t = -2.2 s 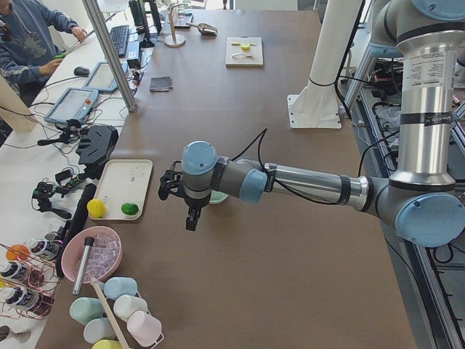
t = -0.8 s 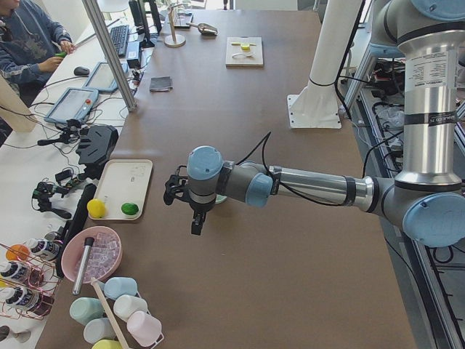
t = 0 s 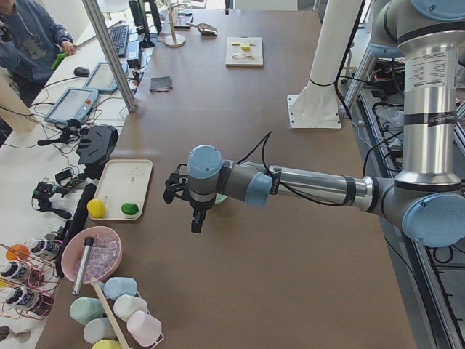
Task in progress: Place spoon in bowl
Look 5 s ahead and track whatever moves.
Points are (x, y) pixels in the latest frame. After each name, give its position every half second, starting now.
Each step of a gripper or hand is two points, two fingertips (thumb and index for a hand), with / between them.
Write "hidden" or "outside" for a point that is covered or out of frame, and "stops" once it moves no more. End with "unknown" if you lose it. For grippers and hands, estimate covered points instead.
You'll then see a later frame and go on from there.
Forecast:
light green bowl: (216, 193) (216, 193) (216, 193) (216, 193) (216, 193) (216, 193) (215, 175) (214, 154) (215, 133) (230, 110) (236, 106)
hand on the left: (4, 26)/(6, 31) (3, 17)/(2, 13) (15, 23)/(16, 21) (27, 30)/(31, 31) (38, 32)/(43, 36) (37, 15)/(41, 19) (39, 29)/(42, 34) (41, 50)/(45, 56) (44, 68)/(47, 75) (47, 73)/(49, 79) (47, 73)/(49, 79)
hand on the right: (65, 50)/(70, 55) (47, 46)/(44, 51) (49, 47)/(47, 52) (53, 49)/(52, 54) (56, 50)/(56, 56) (57, 51)/(57, 56) (54, 53)/(56, 58) (52, 55)/(54, 61) (50, 57)/(53, 64) (56, 56)/(58, 60) (47, 53)/(51, 59)
robot's left gripper: (198, 229)/(204, 205) (198, 227)/(204, 203) (200, 213)/(206, 192) (207, 207)/(213, 189) (206, 204)/(212, 188) (205, 207)/(211, 193) (209, 201)/(209, 200) (208, 178)/(208, 177) (215, 142)/(216, 141) (229, 121)/(229, 120) (236, 116)/(236, 116)
robot's right gripper: (227, 16)/(228, 11) (229, 19)/(228, 14) (230, 24)/(229, 18) (231, 26)/(230, 21) (232, 27)/(230, 21) (232, 27)/(230, 22) (233, 28)/(231, 23) (234, 36)/(232, 30) (237, 48)/(236, 41) (238, 56)/(237, 49) (240, 58)/(239, 52)

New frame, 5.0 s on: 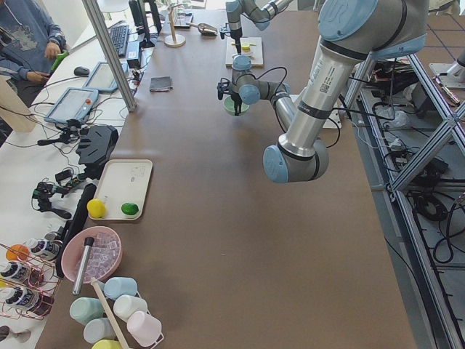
white spoon: (243, 55) (243, 55) (243, 54) (241, 54) (239, 53) (239, 58) (240, 70) (241, 82) (240, 89) (239, 95) (238, 101)
hand on the right: (46, 52)/(50, 59) outside outside outside outside (13, 2)/(8, 4) (13, 2)/(8, 4) (13, 2)/(8, 4) (11, 2)/(6, 4) (9, 2)/(4, 5) (7, 2)/(2, 5)
robot's left gripper: (236, 116)/(236, 116) (239, 114)/(239, 113) (242, 114)/(242, 113) (243, 112)/(243, 112) (244, 112)/(244, 111) (244, 114)/(244, 105) (235, 123)/(236, 110) (217, 154)/(223, 140) (214, 163)/(221, 148) stops
robot's right gripper: (240, 58)/(239, 52) (241, 59)/(240, 53) (241, 59)/(240, 55) (241, 58)/(240, 56) (239, 57)/(239, 56) (234, 56)/(233, 55) (229, 64)/(229, 63) (235, 83)/(236, 82) (237, 92)/(238, 91) (234, 97)/(234, 95) (234, 102)/(234, 100)

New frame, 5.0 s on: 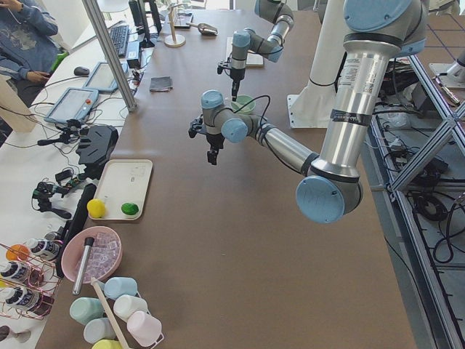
hand on the left: (47, 73)/(49, 79) (47, 73)/(49, 79) (47, 73)/(49, 79) (40, 64)/(42, 69) (26, 47)/(30, 52) (13, 28)/(15, 29) (11, 16)/(8, 14) (30, 33)/(30, 33) (48, 50)/(51, 53) (58, 58)/(62, 62) (61, 58)/(64, 62)
hand on the right: (7, 2)/(1, 5) (9, 4)/(3, 7) (11, 6)/(5, 9) (17, 13)/(11, 16) (26, 25)/(21, 29) (35, 37)/(31, 41) (44, 45)/(42, 51) (50, 47)/(49, 52) (56, 48)/(56, 53) (59, 49)/(60, 54) (59, 49)/(61, 54)
robot's left gripper: (214, 165)/(221, 150) (212, 164)/(219, 150) (204, 173)/(211, 157) (202, 201)/(211, 182) (203, 223)/(212, 202) (204, 226)/(210, 202) (206, 229)/(210, 205) (209, 235)/(213, 210) stops
robot's right gripper: (234, 102)/(234, 100) (228, 90)/(231, 83) (218, 59)/(219, 53) (215, 36)/(214, 30) (218, 22)/(217, 16) (223, 17)/(222, 11) stops

